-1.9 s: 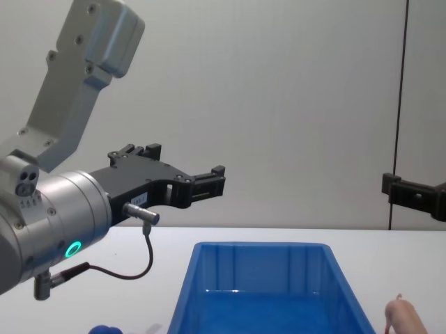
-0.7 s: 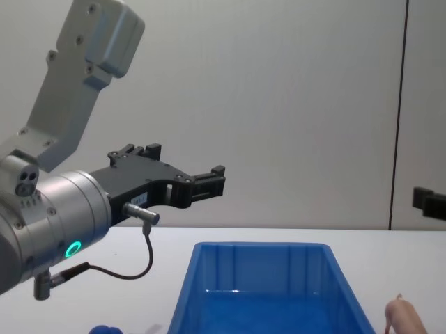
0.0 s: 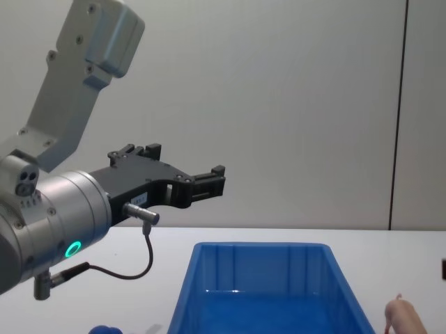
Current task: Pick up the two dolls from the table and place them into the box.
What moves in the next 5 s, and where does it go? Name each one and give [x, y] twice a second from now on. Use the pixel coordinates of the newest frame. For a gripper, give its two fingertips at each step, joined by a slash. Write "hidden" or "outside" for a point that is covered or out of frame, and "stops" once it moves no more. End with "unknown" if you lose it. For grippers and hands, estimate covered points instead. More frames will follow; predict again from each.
brown lion figurine: hidden hidden hidden hidden hidden hidden [375, 172] [303, 191] [286, 333] stops
right gripper: [445, 269]/[445, 255] outside outside outside outside outside [368, 172]/[399, 163] [294, 191]/[326, 182] [268, 202]/[318, 188] [304, 218]/[358, 201] [344, 252]/[402, 235]

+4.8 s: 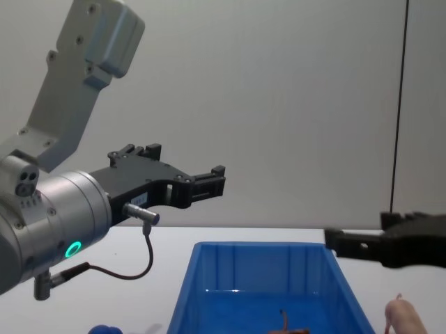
pink pig figurine: [406, 323] [406, 323] [406, 323] [406, 323] [403, 316] [399, 307] [397, 287] [391, 228] [351, 206] [302, 249] [253, 293]
right gripper: [330, 239]/[386, 221] [366, 272]/[426, 255] [385, 303]/[443, 288] [385, 318]/[443, 306] [387, 316]/[435, 305] [389, 309]/[425, 301] [391, 291]/[417, 284] [383, 230]/[409, 222] [351, 201]/[380, 193] [341, 214]/[382, 204] [332, 226]/[383, 214]

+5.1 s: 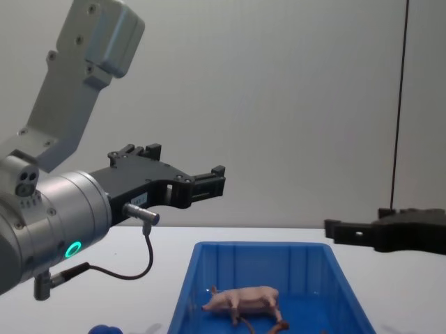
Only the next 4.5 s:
blue toy: [105, 333] [105, 333] [105, 333] [105, 333] hidden hidden [105, 333] [105, 333] [144, 288] [184, 242]
left gripper: [155, 153]/[219, 179] [144, 155]/[208, 184] [114, 167]/[179, 198] [78, 207]/[143, 240] [71, 264]/[133, 298] [77, 300]/[136, 328] [85, 319]/[134, 333] [91, 333]/[120, 333] [129, 286]/[162, 295] [168, 239]/[205, 256]
right gripper: [330, 229]/[383, 216] [352, 235]/[406, 220] [368, 239]/[421, 223] [371, 240]/[424, 223] stops

